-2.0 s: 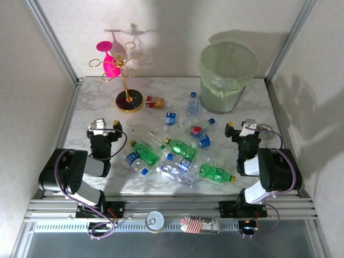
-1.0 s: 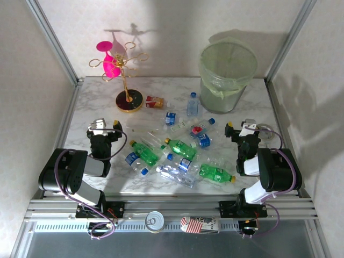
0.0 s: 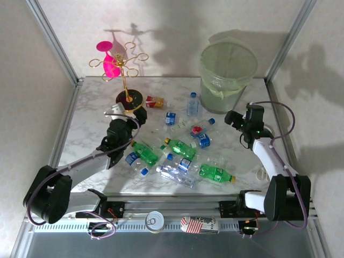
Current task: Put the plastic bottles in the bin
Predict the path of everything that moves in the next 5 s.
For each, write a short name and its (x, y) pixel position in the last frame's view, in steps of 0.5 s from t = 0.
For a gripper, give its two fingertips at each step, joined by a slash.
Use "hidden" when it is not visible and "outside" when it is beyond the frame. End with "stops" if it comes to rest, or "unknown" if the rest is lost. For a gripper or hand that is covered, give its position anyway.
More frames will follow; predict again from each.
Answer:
blue-label bottle with white cap: (207, 140) (207, 140) (207, 140) (208, 139) (211, 123) (218, 86) (225, 48) (223, 55) hidden hidden hidden
robot's left gripper: (125, 113)/(140, 107) (135, 116)/(150, 111) (130, 115)/(146, 109) (118, 120)/(134, 113) (114, 122)/(129, 113) (109, 119)/(122, 110) (125, 117)/(138, 110) (130, 119)/(143, 113) (122, 119)/(135, 110) (116, 126)/(130, 115) (110, 156)/(122, 142)
robot's right gripper: (230, 116)/(245, 123) (208, 131)/(220, 140) (206, 130)/(216, 142) (206, 132)/(214, 142) (209, 125)/(215, 132) (217, 82)/(226, 86) (226, 33)/(237, 36) (219, 53)/(230, 56) (215, 40)/(236, 43) (188, 84)/(207, 82) (179, 103)/(196, 101)

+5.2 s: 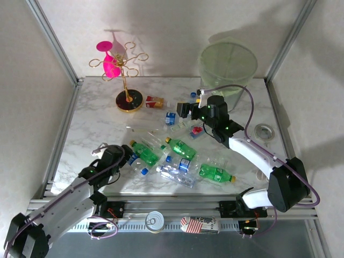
blue-label bottle with blue cap: (134, 161) (134, 161) (130, 162) (142, 145) (154, 129) (164, 115) (168, 109) (185, 87) (202, 79) (218, 71) hidden
robot's left gripper: (114, 163)/(126, 150) (121, 164)/(132, 153) (120, 161)/(126, 154) (116, 138)/(121, 132) (144, 111)/(149, 106) (154, 111)/(159, 107) (144, 109)/(154, 99) (119, 114)/(128, 103) (127, 121)/(138, 111) stops
robot's right gripper: (179, 104)/(196, 101) (181, 104)/(198, 102) (181, 106)/(199, 103) (172, 114)/(186, 107) (158, 126)/(168, 116) (158, 128)/(165, 122) (161, 126)/(167, 121) (186, 87)/(194, 84) (226, 49)/(236, 50) (219, 63)/(233, 64) (216, 53)/(236, 54)

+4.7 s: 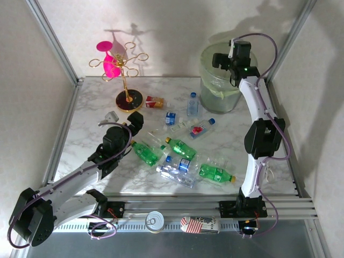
green bottle with yellow cap: (145, 153) (145, 153) (145, 153) (143, 154) (142, 144) (142, 127) (150, 116) (155, 114) (161, 110) (183, 85) (202, 73)
robot's left gripper: (126, 123)/(137, 112) (128, 126)/(140, 116) (130, 141)/(144, 131) (133, 157)/(147, 146) (134, 154)/(143, 148) (130, 128)/(136, 121) (148, 113)/(152, 106) (153, 112)/(157, 106) (151, 113)/(156, 103) (126, 122)/(132, 110) (127, 130)/(138, 120)
robot's right gripper: (218, 58)/(236, 60) (204, 58)/(225, 56) (174, 109)/(189, 103) (174, 110)/(190, 105) (175, 110)/(191, 104) (170, 113)/(184, 106) (158, 125)/(166, 116) (156, 126)/(161, 121) (159, 122)/(164, 119) (178, 102)/(185, 99) (215, 59)/(226, 59)

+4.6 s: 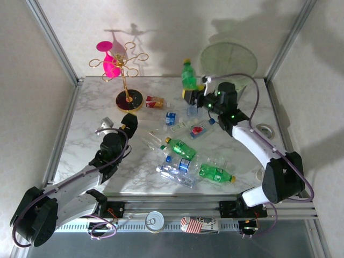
green bottle with yellow cap: (189, 78) (205, 72) (222, 65) hidden hidden hidden hidden hidden hidden hidden hidden
green bottle with yellow cap: (216, 174) (216, 174) (216, 174) (216, 174) (216, 174) (216, 174) (215, 176) (214, 180) (213, 184) (213, 185) (214, 182)
robot's left gripper: (125, 125)/(132, 114) (129, 129)/(140, 120) (130, 130)/(142, 121) (130, 130)/(142, 121) (136, 127)/(149, 119) (138, 126)/(150, 117) (139, 124)/(151, 115) stops
robot's right gripper: (184, 91)/(192, 88) (222, 57)/(232, 58) (223, 65)/(234, 67) (224, 58)/(242, 62) (200, 100)/(219, 101) (196, 143)/(214, 142) (199, 154)/(217, 153) (203, 150)/(222, 150) (204, 149)/(223, 149) (206, 150)/(222, 150) (207, 149)/(219, 148)

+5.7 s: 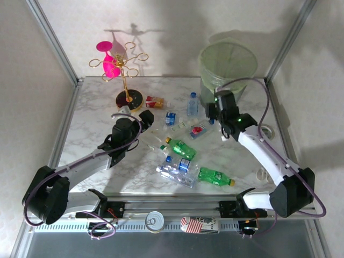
clear bottle with white cap: (221, 124) (222, 99) (224, 74) (223, 68) hidden hidden hidden hidden hidden hidden hidden
robot's left gripper: (137, 121)/(149, 112) (135, 119)/(149, 112) (128, 121)/(143, 114) (122, 123)/(137, 116) (126, 123)/(140, 116) (134, 120)/(148, 113) (137, 121)/(151, 114) (138, 119)/(151, 112) (138, 117)/(151, 110) (138, 117)/(151, 109) (135, 115)/(148, 107)
robot's right gripper: (211, 107)/(223, 106) (224, 44)/(237, 45) (223, 36)/(235, 39) (215, 44)/(233, 48) (211, 45)/(233, 47) (194, 114)/(214, 110) (201, 163)/(221, 158) (202, 173)/(221, 167) (203, 174)/(222, 168) (203, 174)/(219, 169) (205, 172)/(215, 169)

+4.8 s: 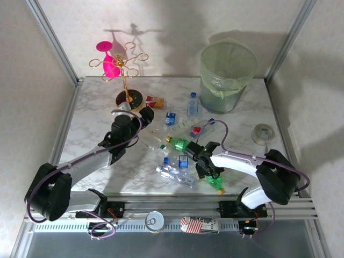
green bottle with yellow cap: (212, 177) (207, 164) (209, 109) (226, 52) (226, 55) (223, 62) (221, 70) (219, 75) stops
robot's left gripper: (136, 116)/(149, 108) (134, 115)/(147, 108) (127, 117)/(139, 109) (125, 121)/(138, 112) (127, 122)/(140, 114) (128, 124)/(140, 115) (128, 129)/(138, 115) (134, 131)/(141, 116) (136, 128)/(143, 113) (136, 128)/(141, 117) (132, 127)/(137, 117)
robot's right gripper: (204, 173)/(216, 169) (201, 156)/(211, 154) (203, 101)/(213, 102) (223, 46)/(232, 48) (223, 49)/(233, 52) (218, 42)/(238, 46) (201, 55)/(222, 54) (192, 94)/(210, 92) (195, 99)/(213, 97) (197, 98)/(215, 96) (196, 101)/(214, 99)

